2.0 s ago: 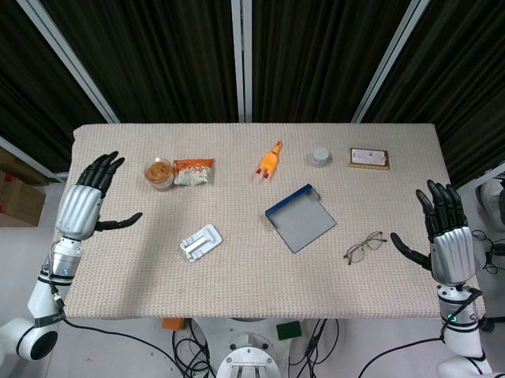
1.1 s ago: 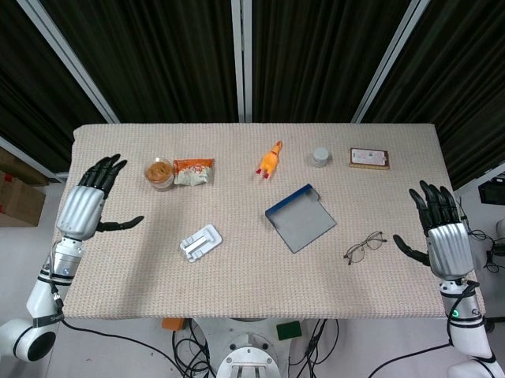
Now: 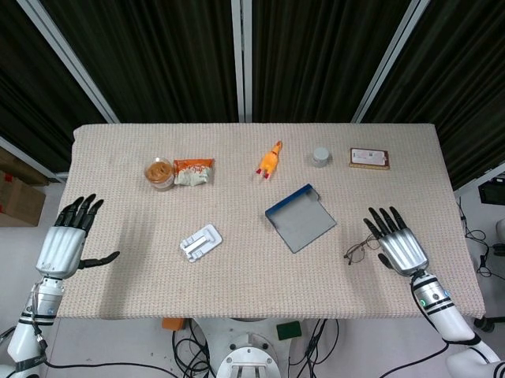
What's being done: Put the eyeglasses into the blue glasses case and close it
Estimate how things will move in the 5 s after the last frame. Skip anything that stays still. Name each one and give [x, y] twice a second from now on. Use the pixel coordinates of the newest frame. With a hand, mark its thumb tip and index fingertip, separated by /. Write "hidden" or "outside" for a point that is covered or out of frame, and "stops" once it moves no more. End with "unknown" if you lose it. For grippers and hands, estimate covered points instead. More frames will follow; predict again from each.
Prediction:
thin-framed eyeglasses: [365, 247] [365, 247] [365, 247] [364, 248] [362, 249] [362, 249] [357, 244] [335, 224] [299, 213] [296, 216] [295, 214]
left robot hand: [119, 252]/[103, 200] [118, 253]/[105, 201] [118, 252]/[108, 201] [116, 251]/[108, 200] [111, 250]/[106, 201] [111, 250]/[107, 201] [110, 250]/[106, 201] [108, 249]/[102, 200] stops
right robot hand: [379, 254]/[364, 219] [368, 254]/[357, 229] [367, 251]/[360, 230] [365, 250]/[359, 231] [361, 247]/[355, 230] [360, 246]/[356, 232] [357, 242]/[352, 229] [338, 224]/[333, 212] [300, 215]/[294, 203] [298, 216]/[291, 204] [299, 215]/[287, 197]

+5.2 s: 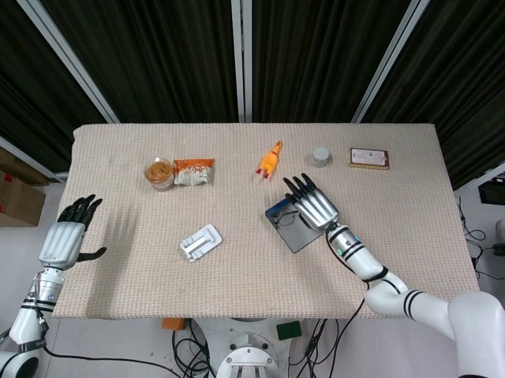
thin-framed eyeglasses: [295, 213] [295, 213] [295, 213] [293, 212] [290, 209] [290, 209] [290, 209] [290, 209] [290, 207] [293, 211] [304, 221]
right robot hand: [299, 215]/[286, 195] [309, 225]/[297, 209] [308, 226]/[296, 212] [304, 223]/[293, 208] [301, 221]/[288, 205] [321, 238]/[299, 205] [318, 242]/[296, 205] [312, 239]/[292, 208] [309, 235]/[296, 215] [310, 235]/[300, 218] [317, 238]/[309, 223]

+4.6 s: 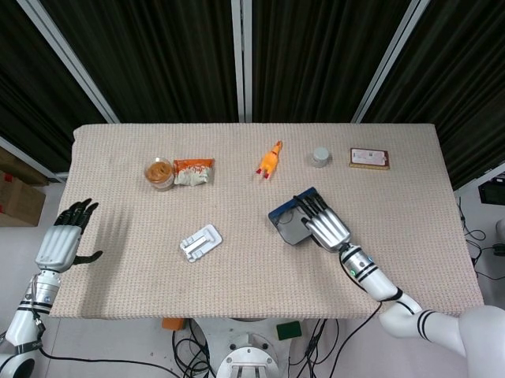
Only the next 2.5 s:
thin-framed eyeglasses: [294, 212] [307, 224] [310, 228] hidden hidden hidden
blue glasses case: [302, 216] [311, 225] [311, 226] [308, 223] stops
left robot hand: [103, 252]/[98, 203] [100, 252]/[96, 204] [97, 251]/[92, 203] [95, 250]/[90, 202] [94, 249]/[88, 200] [90, 253]/[78, 203]
right robot hand: [311, 235]/[301, 219] [319, 238]/[312, 225] [316, 235]/[308, 219] [308, 228]/[294, 200] [314, 218]/[300, 184] [378, 236]/[376, 196]

